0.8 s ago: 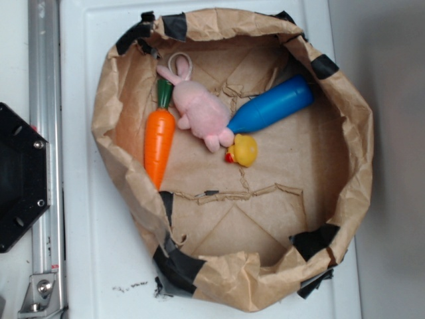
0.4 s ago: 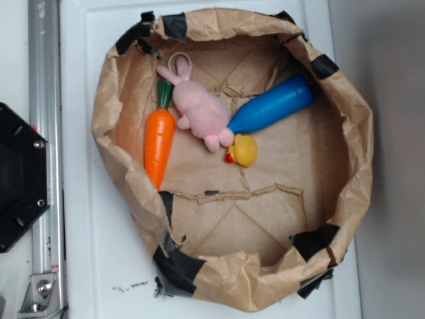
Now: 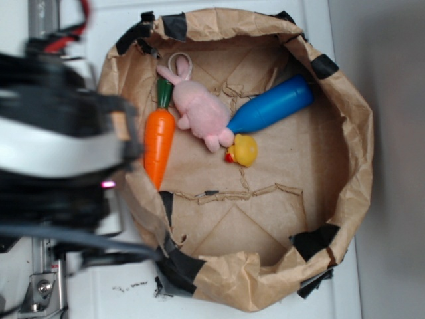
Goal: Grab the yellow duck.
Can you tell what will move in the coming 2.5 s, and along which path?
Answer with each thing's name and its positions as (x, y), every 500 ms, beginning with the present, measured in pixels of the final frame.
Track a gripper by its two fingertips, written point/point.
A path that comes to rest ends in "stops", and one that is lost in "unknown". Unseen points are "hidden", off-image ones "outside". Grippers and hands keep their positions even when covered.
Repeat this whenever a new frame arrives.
yellow rubber duck: (242, 150) hidden hidden hidden hidden (204, 138)
blue plastic bottle: (270, 106) (273, 109) (276, 112) (277, 120) (273, 124) (273, 124)
pink plush bunny: (198, 106) hidden hidden hidden hidden (190, 118)
black robot gripper: (125, 120)/(120, 174) (171, 121)/(167, 173) (217, 122)/(214, 172) (232, 137)/(230, 166) (215, 138)/(212, 167) (214, 126)/(191, 149)

